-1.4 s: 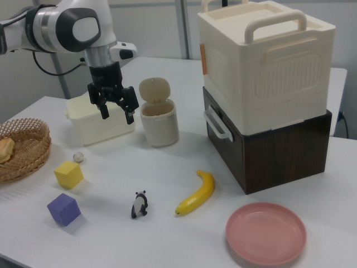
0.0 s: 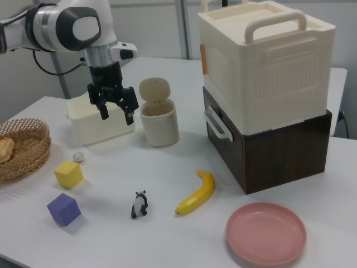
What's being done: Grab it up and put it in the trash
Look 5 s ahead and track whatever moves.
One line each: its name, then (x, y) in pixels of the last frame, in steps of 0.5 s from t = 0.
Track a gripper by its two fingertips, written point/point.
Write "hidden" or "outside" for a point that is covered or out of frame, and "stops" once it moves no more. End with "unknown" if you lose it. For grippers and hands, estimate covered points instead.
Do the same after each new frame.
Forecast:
small white crumpled paper ball: (79, 157) (79, 157) (79, 157) (79, 157) (79, 157) (79, 157) (79, 157) (79, 157) (79, 157) (79, 153) (80, 147)
gripper: (130, 124)/(107, 119) (131, 125)/(108, 120) (138, 126)/(114, 123) (177, 122)/(151, 125) (179, 123)/(152, 125) (117, 127)/(95, 122) (88, 145)/(71, 139) (86, 159)/(72, 154) (84, 160)/(73, 157) (83, 161)/(76, 159) (84, 151)/(78, 149)

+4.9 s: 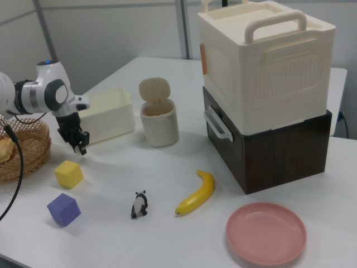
small white crumpled paper ball: (79, 150) (88, 131) (100, 112) (123, 98) (138, 95) (147, 93) hidden hidden hidden hidden hidden
gripper: (84, 154)/(78, 152) (89, 133)/(82, 131) (107, 116)/(100, 115) (134, 99)/(126, 98) (153, 95)/(146, 94) (155, 95)/(147, 94) (158, 95)/(144, 92) (157, 96)/(143, 93) (134, 115)/(115, 112) (126, 123)/(104, 120) (126, 120)/(104, 116)

